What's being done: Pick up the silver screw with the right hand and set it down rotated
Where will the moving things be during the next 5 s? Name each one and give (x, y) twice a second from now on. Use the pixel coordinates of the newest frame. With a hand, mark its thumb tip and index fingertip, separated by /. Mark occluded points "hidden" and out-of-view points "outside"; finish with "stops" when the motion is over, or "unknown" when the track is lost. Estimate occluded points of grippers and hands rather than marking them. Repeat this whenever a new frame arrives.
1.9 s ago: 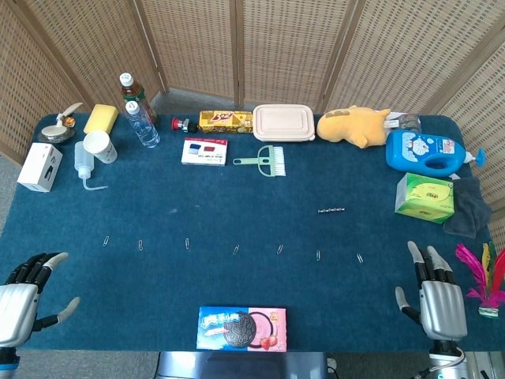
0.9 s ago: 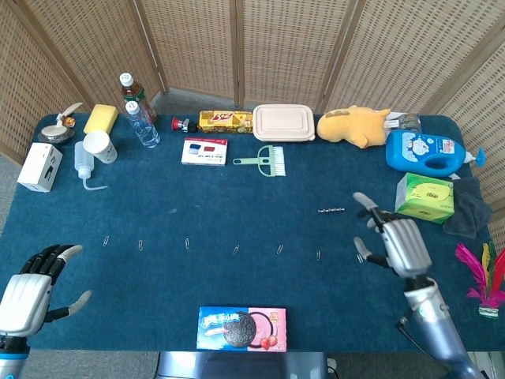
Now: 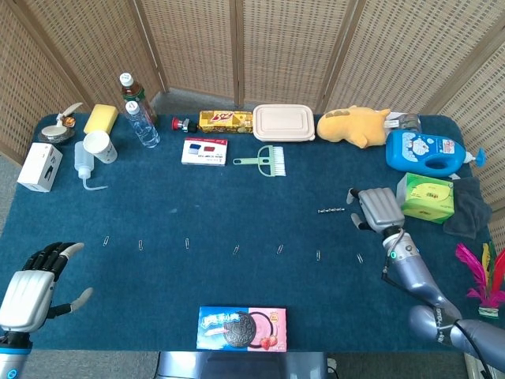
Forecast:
silver screw: (331, 210) (331, 210) (331, 210) (331, 210) (331, 210) (331, 210) (331, 211) (329, 211) (325, 211) (317, 210) (296, 226)
left hand: (92, 289)/(83, 245) (88, 289)/(79, 245) (87, 287)/(77, 243) (84, 287)/(75, 243) (84, 287)/(75, 244) (84, 287)/(75, 244) (83, 288)/(74, 244) (81, 288)/(72, 244) (81, 287)/(71, 244) (82, 287)/(73, 242) (78, 282)/(67, 237)
right hand: (353, 215)/(349, 202) (347, 216)/(345, 208) (343, 213)/(341, 208) (342, 212)/(340, 208) (342, 212)/(341, 208) (343, 212)/(341, 207) (343, 212)/(341, 207) (340, 211)/(339, 206) (336, 210)/(335, 205) (327, 208)/(324, 203) (306, 224)/(302, 218)

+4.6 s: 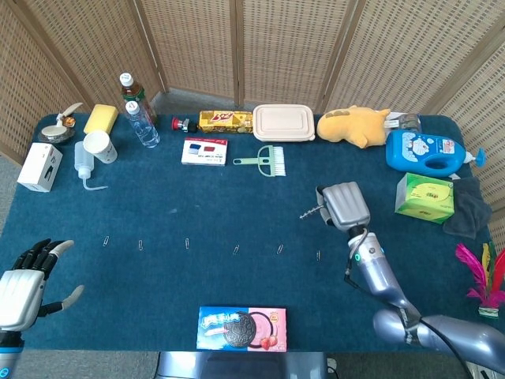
silver screw: (312, 211) (292, 229) (277, 242) (276, 244) (280, 242) (283, 242) (289, 231) (307, 208) (321, 198) (330, 193) (330, 190)
metal paper clip: (280, 249) (280, 249) (280, 249) (279, 249) (279, 249) (281, 249) (283, 239) (298, 215) (316, 208) (330, 206) (331, 202)
left hand: (83, 287)/(73, 242) (77, 280)/(65, 236) (72, 277)/(60, 232) (70, 278)/(57, 233) (67, 279)/(55, 234) (70, 280)/(56, 234) (71, 281)/(58, 234) (71, 283)/(58, 237) (69, 285)/(55, 238) (68, 287)/(53, 239) (73, 290)/(61, 242)
right hand: (323, 209)/(320, 204) (301, 227)/(298, 222) (285, 239)/(280, 234) (282, 241)/(277, 236) (285, 240)/(280, 235) (288, 239)/(284, 235) (295, 229)/(291, 224) (314, 206)/(312, 201) (329, 197)/(325, 184) (337, 194)/(332, 172) (327, 201)/(320, 173)

